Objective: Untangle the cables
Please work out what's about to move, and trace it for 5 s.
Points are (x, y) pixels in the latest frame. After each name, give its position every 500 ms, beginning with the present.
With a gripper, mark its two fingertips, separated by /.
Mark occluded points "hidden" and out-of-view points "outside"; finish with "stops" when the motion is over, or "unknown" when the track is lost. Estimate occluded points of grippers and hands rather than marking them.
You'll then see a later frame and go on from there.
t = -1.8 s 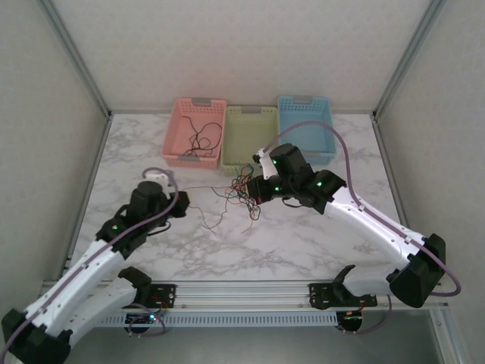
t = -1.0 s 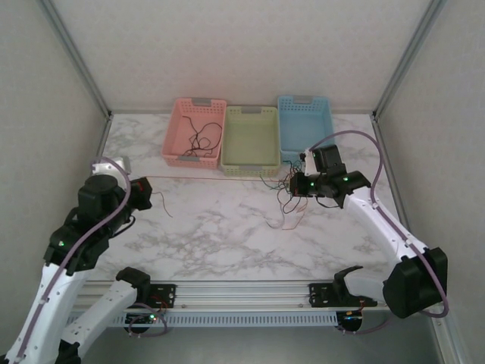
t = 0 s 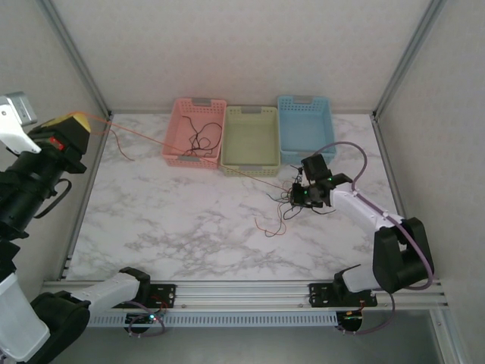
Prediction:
orange cable: (171, 147) (175, 150) (189, 155) (192, 157) (212, 152) (232, 129) (233, 118) (225, 124) (221, 127) (230, 129) (232, 127)
teal green cable: (289, 194) (286, 204) (287, 205) (288, 205) (270, 198) (209, 188) (232, 165) (233, 167) (221, 175) (238, 170) (233, 171)
tangle of black and red cables: (289, 205) (286, 211) (287, 211) (287, 211) (270, 204) (210, 196) (231, 173) (234, 170) (224, 180) (241, 179) (236, 181)
robot's left gripper: (79, 112)/(79, 112) (96, 105)/(96, 105) (147, 106)/(147, 106) (146, 107)/(147, 108) (144, 111)/(151, 112) (164, 159)/(190, 160) (187, 181)/(205, 180) (210, 182)/(231, 187) (202, 185)/(222, 190) (209, 185)/(229, 191) (211, 191)/(230, 197)
robot's right gripper: (295, 200)/(297, 201) (285, 192)/(302, 194) (246, 186)/(261, 174) (234, 182)/(241, 173) (233, 169)/(234, 169) (239, 75)/(240, 75) (215, 78)/(215, 78) (217, 79)/(217, 79) (216, 79)/(216, 79) (216, 79)/(216, 79) (218, 73)/(218, 73)

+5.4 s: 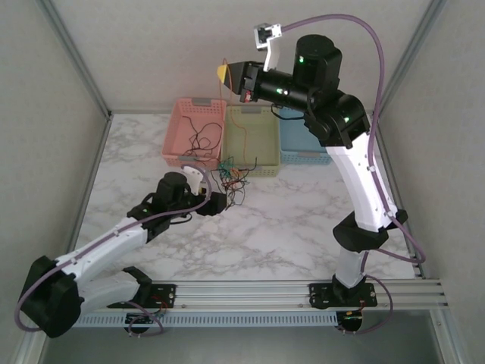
orange cable: (233, 126) (228, 128) (225, 131) (229, 132) (230, 130) (231, 131) (237, 149) (241, 162) (242, 167) (242, 170) (240, 182)
teal green cable: (229, 171) (224, 175) (222, 179) (231, 184) (233, 180) (232, 174) (237, 188) (239, 196) (236, 194) (247, 202) (239, 224)
tangle of black and red cables: (233, 182) (228, 185) (225, 188) (231, 192) (231, 187) (231, 181) (239, 197) (242, 206) (238, 204) (247, 212) (237, 233)
robot's left gripper: (207, 191)/(228, 198) (203, 184)/(218, 188) (202, 190)/(218, 193) (205, 189)/(224, 194) (196, 199)/(219, 201) (187, 205)/(209, 206) (183, 180)/(206, 185) (200, 199)/(217, 211) (216, 198)/(229, 212) (228, 190)/(239, 206) (238, 194)/(246, 211)
robot's right gripper: (220, 72)/(220, 72) (213, 85)/(214, 85) (214, 86)/(214, 86) (214, 86)/(214, 86) (220, 83)/(220, 83) (217, 82)/(217, 82) (221, 125)/(221, 125) (222, 137)/(222, 137) (222, 143)/(222, 143) (221, 147)/(221, 147) (222, 152)/(222, 152)

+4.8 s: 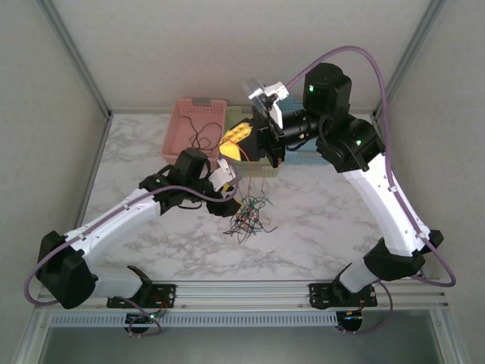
orange cable: (242, 176) (236, 192) (232, 174) (229, 155) (228, 152) (228, 152) (248, 139) (267, 125) (286, 112) (295, 103) (294, 95)
teal green cable: (252, 207) (220, 249) (225, 222) (230, 195) (230, 191) (230, 191) (216, 189) (201, 188) (186, 186) (178, 184) (173, 182)
tangle of black and red cables: (248, 218) (220, 254) (226, 228) (232, 202) (232, 198) (232, 198) (216, 196) (201, 193) (185, 191) (169, 191) (160, 191)
robot's left gripper: (235, 192)/(244, 208) (239, 197)/(246, 214) (224, 187)/(239, 200) (182, 182)/(204, 186) (201, 204)/(219, 208) (214, 197)/(231, 201) (218, 190)/(229, 192) (220, 193)/(221, 193) (172, 188)/(173, 187) (160, 187)/(161, 186) (168, 186)/(169, 186)
robot's right gripper: (221, 150)/(221, 150) (222, 152)/(222, 152) (219, 135)/(219, 135) (230, 116)/(230, 116) (233, 111)/(233, 111) (233, 113)/(233, 113) (234, 114)/(234, 114) (243, 108)/(243, 108) (334, 72)/(335, 72) (337, 65)/(337, 65) (309, 41)/(309, 41)

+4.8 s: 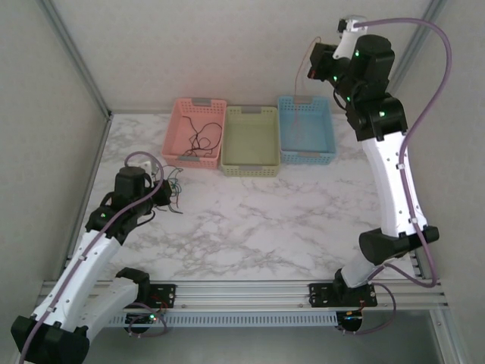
orange cable: (300, 97) (286, 92) (272, 87) (258, 82) (255, 103) (251, 130) (249, 137) stops
teal green cable: (173, 183) (174, 182) (175, 181) (176, 180) (177, 180) (180, 179) (183, 178) (187, 176) (197, 173) (202, 178) (201, 169)
robot's left gripper: (167, 185)/(167, 185) (169, 185)/(170, 185) (170, 184)/(171, 183) (170, 184)/(171, 184) (171, 184)/(172, 184) (174, 184)/(175, 184) (175, 184)/(176, 184) (182, 183)/(183, 183) (193, 175)/(194, 176) (196, 180)/(197, 180) (187, 177)/(201, 189)
robot's right gripper: (317, 47)/(317, 47) (288, 42)/(289, 42) (274, 62)/(275, 62) (269, 35)/(269, 35) (259, 53)/(259, 53) (253, 99)/(253, 99) (253, 87)/(254, 88) (245, 107)/(259, 110) (232, 168)/(240, 151) (215, 174)/(218, 165) (219, 161)/(219, 161)

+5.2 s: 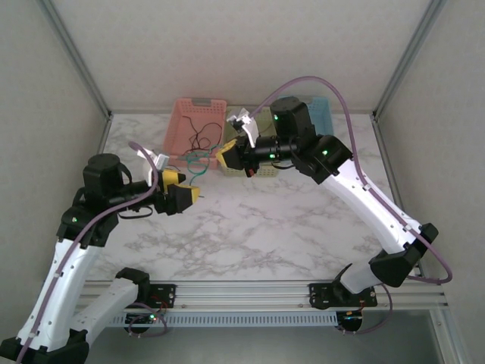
teal green cable: (199, 162) (195, 151) (217, 142) (253, 131) (292, 105) (302, 105) (305, 110) (300, 115) (287, 116) (295, 124) (299, 132)
robot's left gripper: (187, 177)/(201, 190) (198, 182)/(198, 183) (181, 190)/(181, 190) (172, 190)/(177, 192) (158, 188)/(181, 196) (162, 194)/(184, 201) (163, 196)/(185, 202) stops
robot's right gripper: (218, 157)/(218, 156) (217, 149)/(217, 149) (275, 110)/(275, 110) (300, 109)/(301, 109) (327, 94)/(327, 94) (355, 96)/(355, 96) (354, 109)/(355, 110) (335, 111)/(336, 111) (309, 127)/(310, 127) (329, 134)/(329, 134) (327, 125)/(333, 126)

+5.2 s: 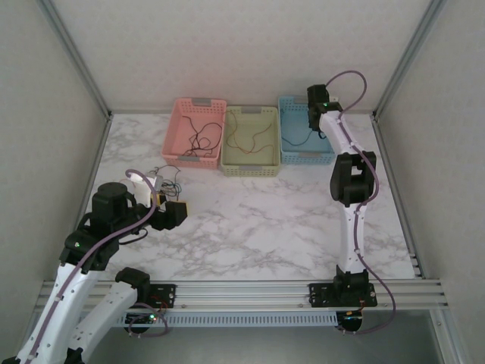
tangle of black and red cables: (160, 191) (160, 191) (160, 191) (158, 191) (155, 190) (161, 188) (174, 185) (186, 183) (200, 178) (232, 170) (240, 165)
robot's left gripper: (165, 197)/(187, 203) (140, 192)/(169, 190) (152, 199)/(175, 187) (161, 214)/(175, 206) (168, 208)/(168, 208) (174, 182)/(175, 182) (184, 190)/(184, 190) (184, 191)/(184, 191) (173, 195)/(173, 195) (156, 196)/(157, 195) (135, 192)/(136, 192)
robot's right gripper: (324, 125)/(332, 127) (318, 110)/(339, 115) (285, 139)/(303, 142) (285, 164)/(301, 166) (286, 171)/(299, 172) (257, 177)/(270, 176) (207, 176)/(220, 173) (197, 175)/(208, 175) (217, 165)/(217, 165) (264, 148)/(264, 148) (305, 142)/(305, 142)

